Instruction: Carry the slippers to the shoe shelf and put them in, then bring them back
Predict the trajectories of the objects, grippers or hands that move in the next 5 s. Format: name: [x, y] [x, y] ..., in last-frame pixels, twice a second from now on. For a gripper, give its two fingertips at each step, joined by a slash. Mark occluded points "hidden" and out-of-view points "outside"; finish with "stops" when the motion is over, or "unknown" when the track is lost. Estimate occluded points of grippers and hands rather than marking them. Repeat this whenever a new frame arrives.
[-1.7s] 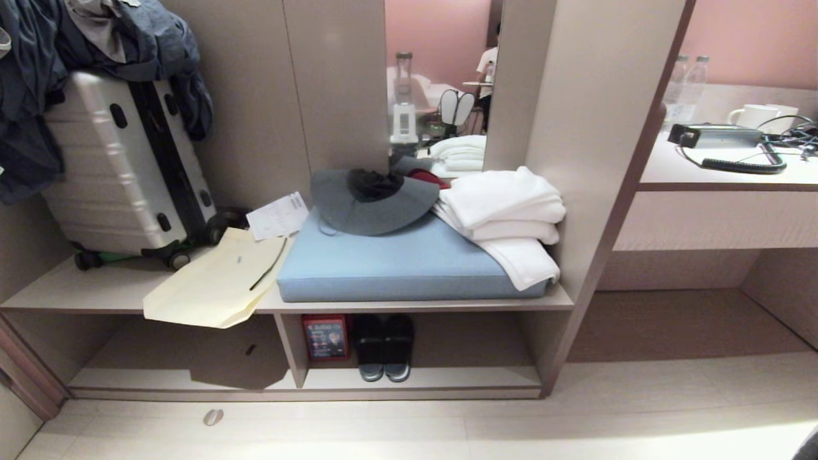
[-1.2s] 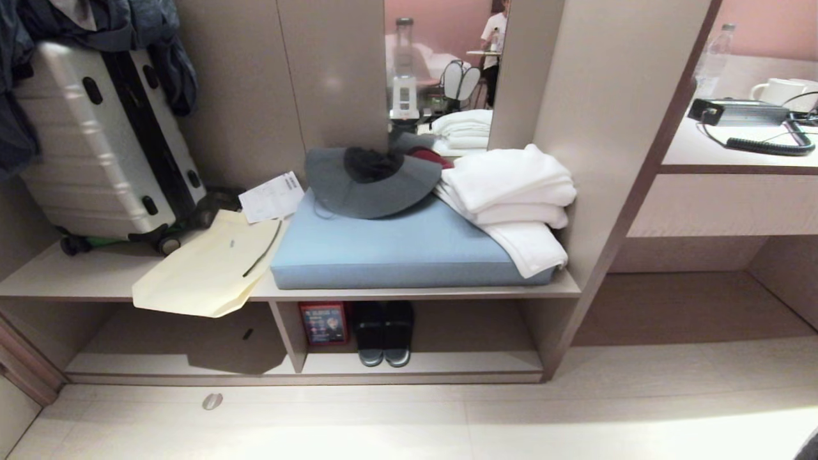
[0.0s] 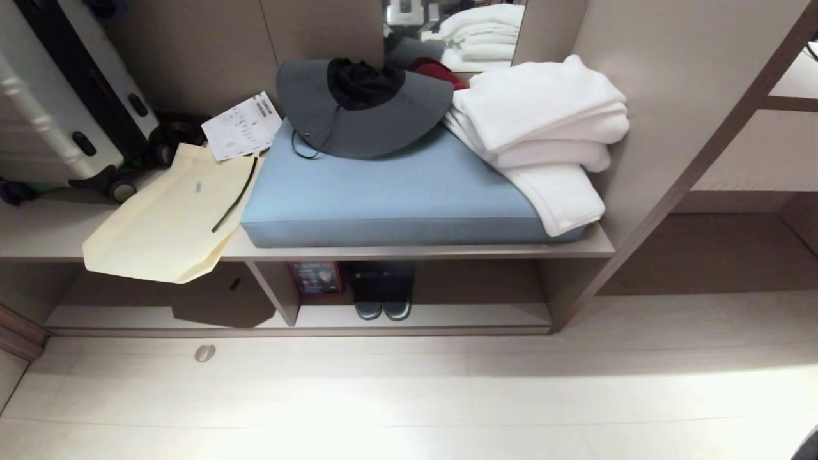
black slipper: [810, 450] [810, 450] [810, 450] [810, 450] [810, 449] [810, 447] [810, 447] [810, 447] [811, 447] [813, 446] [793, 410]

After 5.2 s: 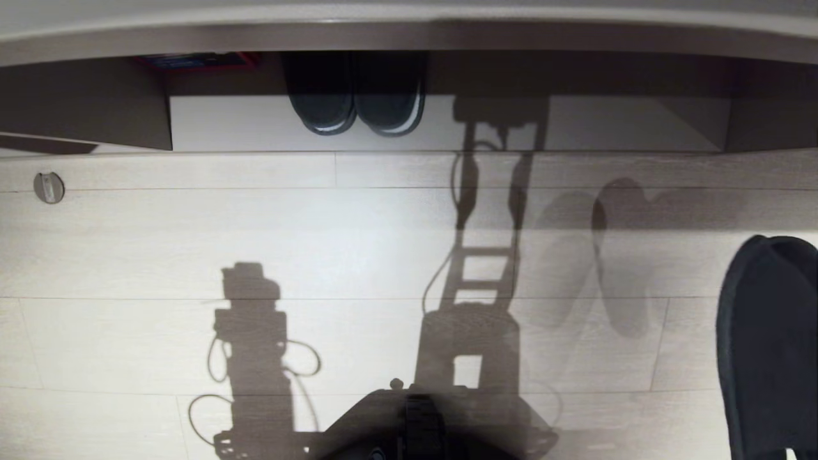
black slipper: [776, 383] [679, 290] [653, 236] [631, 184] [610, 137] [594, 107] [584, 87] [575, 79] [569, 82] [557, 85] [551, 89]
black slipper: [812, 362] [734, 274] [707, 223] [685, 175] [663, 130] [647, 100] [637, 84] [629, 79] [626, 79] [626, 79] [632, 78]
robot's right gripper: [777, 370]/[780, 369] [687, 264]/[689, 264] [650, 207]/[653, 206] [641, 170]/[643, 170] [635, 115]/[637, 114] [620, 81]/[622, 80] [623, 49]/[626, 49] [623, 32]/[625, 32] [594, 49]/[597, 48] [587, 50]/[603, 46] [575, 52]/[622, 41]

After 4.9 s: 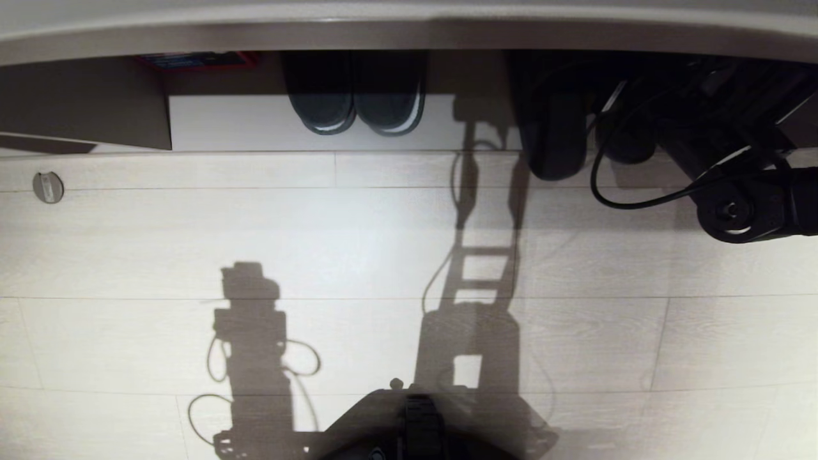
black slipper: [551, 88] [550, 97] [547, 112] [546, 121] [546, 123] [546, 123] [546, 123] [546, 123] [546, 123] [551, 116] [559, 107]
black slipper: [631, 78] [637, 78] [640, 78] [642, 78] [642, 78] [642, 78] [642, 78] [642, 78] [642, 78] [645, 78] [649, 78]
robot's right gripper: [576, 51]/[620, 41] [572, 63]/[631, 48] [572, 86]/[636, 67] [569, 114]/[633, 94] [570, 115]/[634, 97] [576, 122]/[643, 101] [568, 139]/[631, 116] [567, 143]/[575, 140] [553, 122]/[555, 122] [555, 94]/[557, 94] [575, 72]/[577, 72]

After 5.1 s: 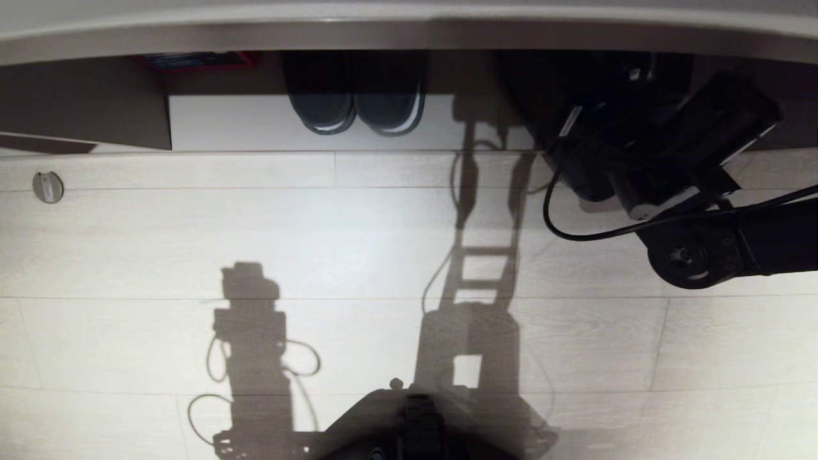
black slipper: [560, 106] [576, 106] [589, 100] [585, 102] [582, 105] [583, 105] [576, 101] [587, 94] [586, 89] stops
black slipper: [649, 78] [660, 77] stops
robot's right gripper: [576, 74]/[578, 74] [600, 75]/[602, 75] [614, 61]/[616, 62] [606, 76]/[608, 76] [609, 77]/[611, 78] [602, 106]/[604, 107] [605, 62]/[607, 62] [606, 48]/[608, 48] [604, 34]/[606, 34] [599, 48]/[601, 48] [599, 65]/[602, 65]

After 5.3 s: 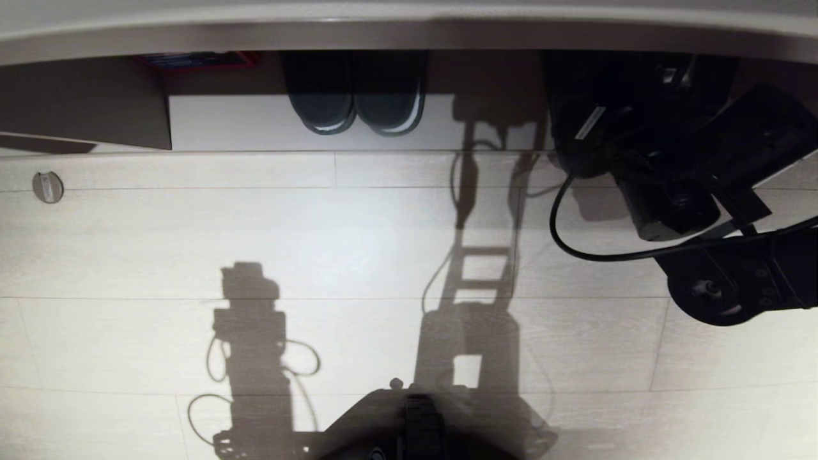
robot's right gripper: [603, 78]/[605, 78] [615, 149]/[617, 149] [756, 189]/[759, 189] outside outside outside outside outside outside [722, 226]/[724, 225] [657, 176]/[698, 161]

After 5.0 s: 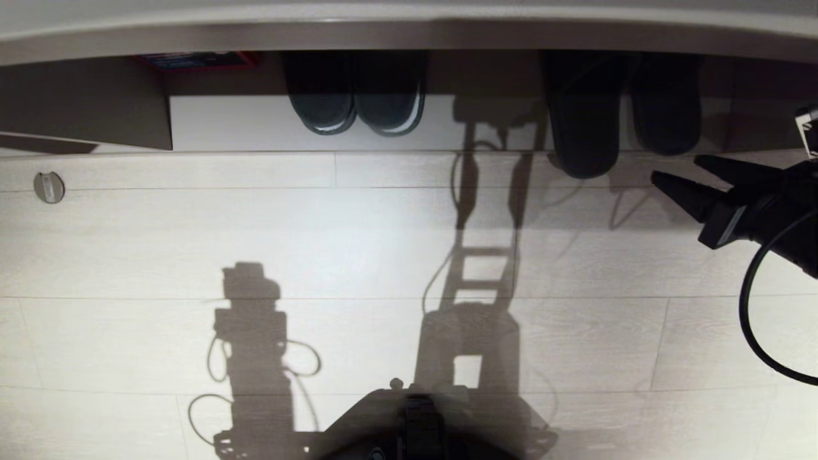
black slipper: [585, 87] [585, 87] [585, 87] [585, 87] [585, 87] [587, 87] [597, 93] [624, 122] [703, 185] [764, 262] hidden
black slipper: [666, 75] [666, 75] [666, 75] [666, 75] [666, 75] [665, 75] [666, 80] [702, 105] [786, 156] [813, 204] hidden
robot's right gripper: [657, 176]/[698, 161] [629, 118]/[693, 96] [614, 103]/[689, 77] [610, 70]/[692, 48] [597, 54]/[672, 40] [621, 56]/[625, 55] [628, 54]/[630, 53] [646, 82]/[648, 82] [724, 146]/[726, 145] outside outside

